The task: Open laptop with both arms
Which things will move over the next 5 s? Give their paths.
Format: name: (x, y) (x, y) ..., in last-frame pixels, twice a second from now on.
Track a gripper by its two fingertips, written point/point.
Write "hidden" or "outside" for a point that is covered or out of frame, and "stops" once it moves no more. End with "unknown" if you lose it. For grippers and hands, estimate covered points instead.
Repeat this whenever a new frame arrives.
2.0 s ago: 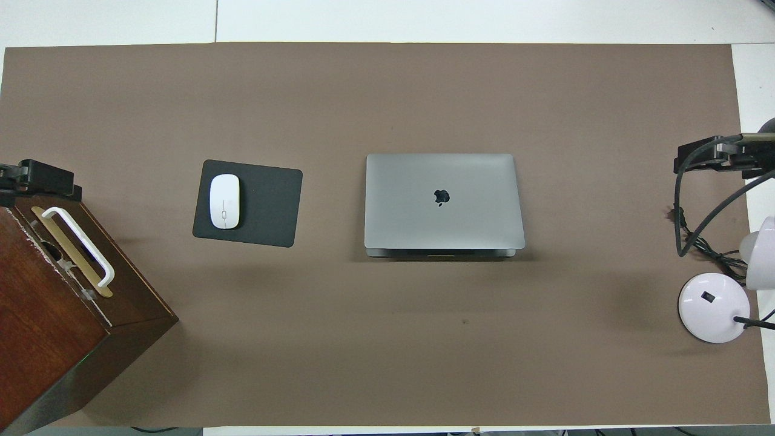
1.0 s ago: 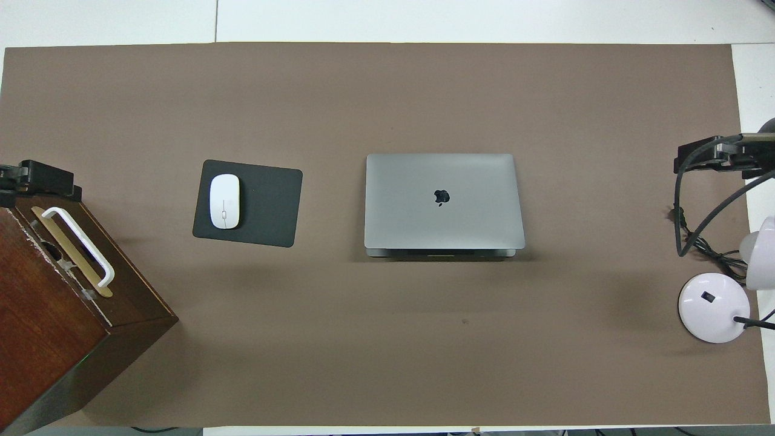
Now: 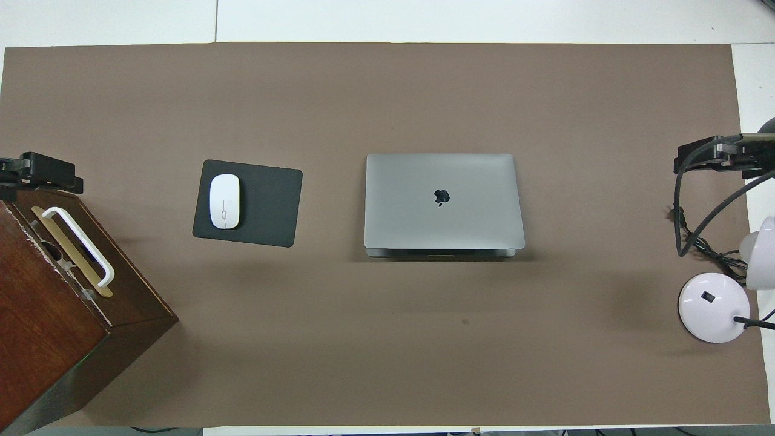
robot's left gripper: (75, 185)/(12, 193) (76, 179)/(13, 191) (75, 175)/(13, 193) (76, 177)/(26, 192) (52, 184)/(51, 184) (54, 182)/(54, 182) (93, 174)/(92, 174) (175, 188)/(174, 188) (235, 214)/(235, 214) (286, 236)/(285, 236) (326, 244)/(325, 244)
robot's right gripper: (744, 170)/(679, 165) (744, 170)/(679, 165) (753, 171)/(688, 164) (744, 163)/(679, 158) (709, 150)/(648, 150) (633, 169)/(582, 168) (558, 198)/(514, 193) (503, 230)/(473, 213) (472, 265)/(452, 240) (459, 284)/(446, 253) (458, 285)/(444, 254)

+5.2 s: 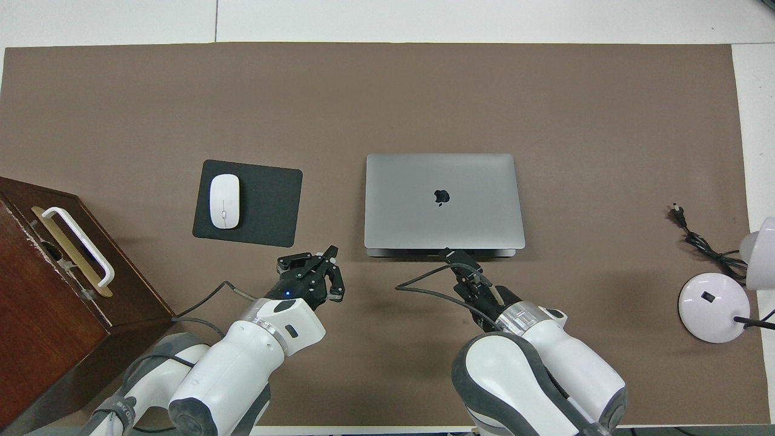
robot's left gripper: (334, 248)/(334, 248) (347, 258)/(347, 257) (360, 247)/(360, 247) (365, 240)/(365, 240) (371, 237)/(371, 236) stops
robot's right gripper: (456, 284)/(442, 253) (452, 280)/(439, 248) (453, 272)/(441, 239) (451, 261)/(440, 228) (446, 252)/(435, 218) (442, 249)/(432, 215) (435, 239)/(425, 204) (428, 218)/(419, 182) (421, 186)/(414, 147) (421, 150)/(417, 107) (427, 121)/(425, 75)

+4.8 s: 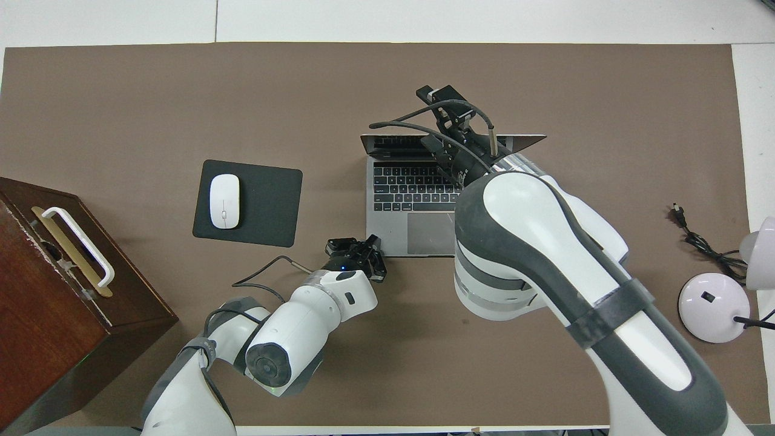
robot's left gripper: (374, 237)/(374, 237) (374, 237)/(374, 237) (374, 237)/(374, 237) (374, 237)/(374, 237) (374, 237)/(374, 237) (371, 235)/(370, 235) (370, 234)/(369, 234) (379, 237)/(378, 237) (383, 235)/(382, 235) (378, 227)/(377, 227) (367, 218)/(367, 218)
robot's right gripper: (425, 136)/(421, 92) (430, 112)/(430, 65) (421, 115)/(420, 68) (397, 127)/(392, 81) (429, 77)/(420, 26) (468, 70)/(444, 12) (542, 92)/(503, 45) (641, 102)/(582, 84) (706, 111)/(642, 109) (698, 131)/(637, 129) (714, 154)/(654, 150)

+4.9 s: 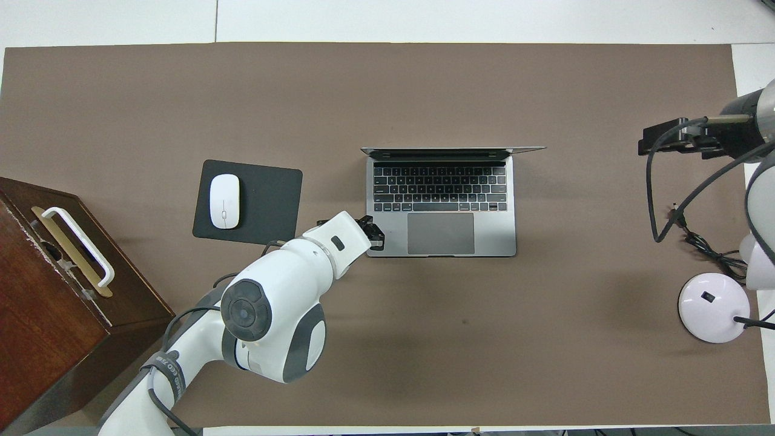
robot's left gripper: (369, 218)/(369, 218) (345, 204)/(344, 204) (315, 204)/(315, 204) (267, 208)/(266, 208) (219, 209)/(193, 198) (166, 210)/(115, 191) (84, 204)/(29, 196) (72, 184)/(11, 193) (35, 173)/outside (26, 159)/outside (60, 173)/outside
robot's right gripper: (705, 152)/(645, 148) (747, 159)/(685, 154) (748, 160)/(686, 156) (748, 161)/(686, 156) (747, 161)/(685, 156) (747, 161)/(685, 156) (747, 161)/(685, 156) (747, 160)/(685, 156) (748, 156)/(686, 151) stops

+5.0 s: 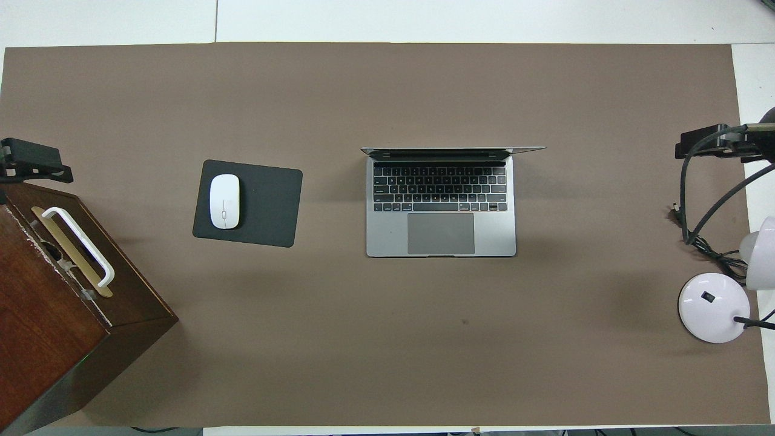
robot's left gripper: (64, 175)/(1, 195) (68, 182)/(2, 193) (66, 180)/(1, 185) (66, 180)/(1, 185) (67, 195)/(2, 201) stops

